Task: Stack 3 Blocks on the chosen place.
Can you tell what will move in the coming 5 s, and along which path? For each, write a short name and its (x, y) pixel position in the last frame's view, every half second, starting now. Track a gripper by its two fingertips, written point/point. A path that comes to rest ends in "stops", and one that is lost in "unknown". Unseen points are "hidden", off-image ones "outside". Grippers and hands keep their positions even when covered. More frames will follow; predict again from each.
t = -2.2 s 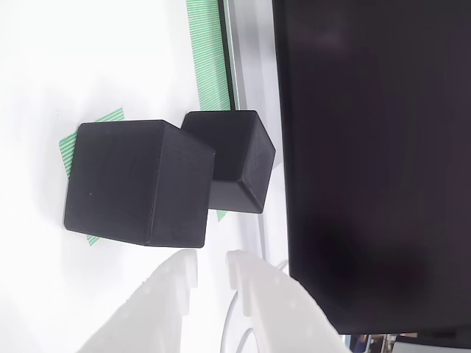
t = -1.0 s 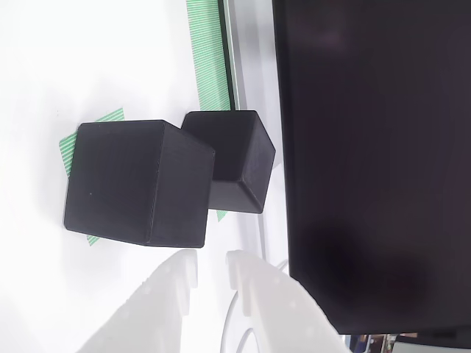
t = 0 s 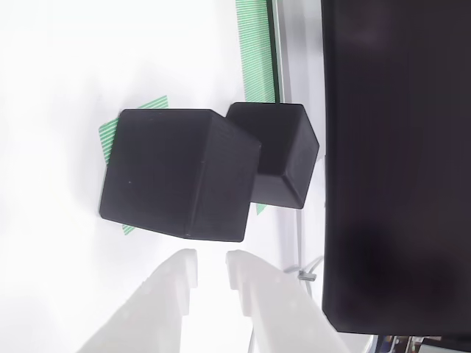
black cube with rounded edges: (179, 174) (102, 142) (172, 82) (245, 101) (269, 145) (294, 188) (318, 232) (290, 220) stops
black cube with rounded edges: (269, 154) (199, 141) (258, 133) (284, 193) (300, 245) (315, 297) (331, 349) (370, 317) (393, 273) (425, 236) (460, 227)
white gripper: (191, 250)/(232, 252) (191, 250)/(232, 252) (191, 250)/(236, 251) (191, 249)/(253, 247) (191, 249)/(312, 249) (191, 249)/(371, 250) (191, 249)/(430, 252) (190, 249)/(395, 247) (190, 249)/(391, 246) stops

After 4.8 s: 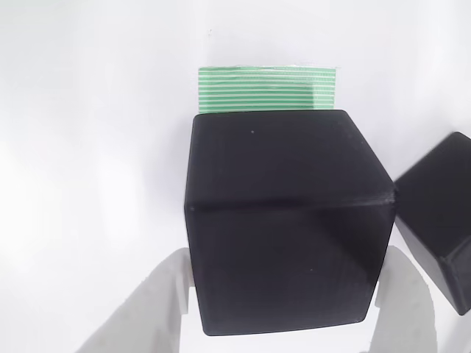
black cube with rounded edges: (287, 219) (287, 219) (294, 210) (259, 156) (194, 79) (152, 72) (116, 84) (81, 96) (112, 28) (178, 57) (220, 99)
black cube with rounded edges: (460, 221) (460, 237) (458, 237) (390, 212) (338, 171) (318, 183) (302, 210) (287, 237) stops
white gripper: (190, 249)/(391, 246) (190, 249)/(391, 246) (191, 249)/(415, 249) (191, 249)/(421, 250) (191, 249)/(421, 250) (191, 249)/(413, 249) (190, 249)/(403, 248) (190, 249)/(393, 247) stops

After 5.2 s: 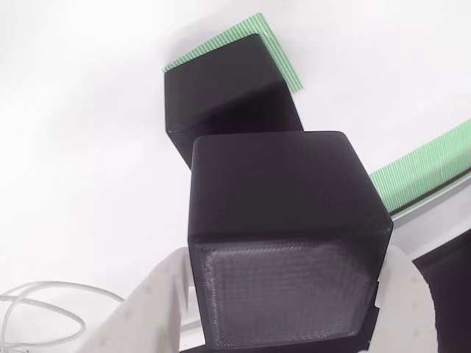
black cube with rounded edges: (234, 114) (250, 129) (259, 146) (202, 190) (104, 297) hidden hidden hidden hidden (44, 59) hidden
black cube with rounded edges: (287, 235) (287, 231) (296, 246) (216, 279) hidden hidden hidden hidden hidden (78, 118) (242, 17)
black cube with a seam: hidden hidden hidden (464, 4) (362, 98) (328, 179) (305, 230) (291, 239) (290, 236) stops
white gripper: (190, 249)/(391, 246) (190, 249)/(391, 246) (191, 249)/(431, 252) (191, 249)/(434, 253) (191, 249)/(452, 256) (191, 249)/(466, 260) (190, 249)/(429, 253) (190, 249)/(402, 248) stops

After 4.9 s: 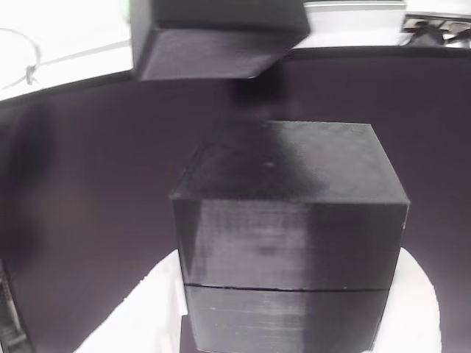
black cube with rounded edges: hidden hidden hidden hidden hidden hidden hidden hidden (53, 146) (98, 166) (123, 168)
black cube with rounded edges: (217, 18) (340, 11) (346, 33) (339, 44) (346, 17) (346, 4) (129, 4) (11, 77) (134, 156) (189, 174) (215, 174)
black cube with a seam: (290, 234) (290, 234) (290, 234) (290, 234) (308, 204) (317, 160) (184, 107) (88, 165) (247, 202) (314, 210) (342, 210)
white gripper: (190, 249)/(400, 248) (190, 249)/(400, 248) (190, 249)/(400, 248) (190, 249)/(400, 248) (190, 249)/(416, 250) (191, 249)/(418, 250) (191, 249)/(311, 245) (192, 250)/(231, 252) stops

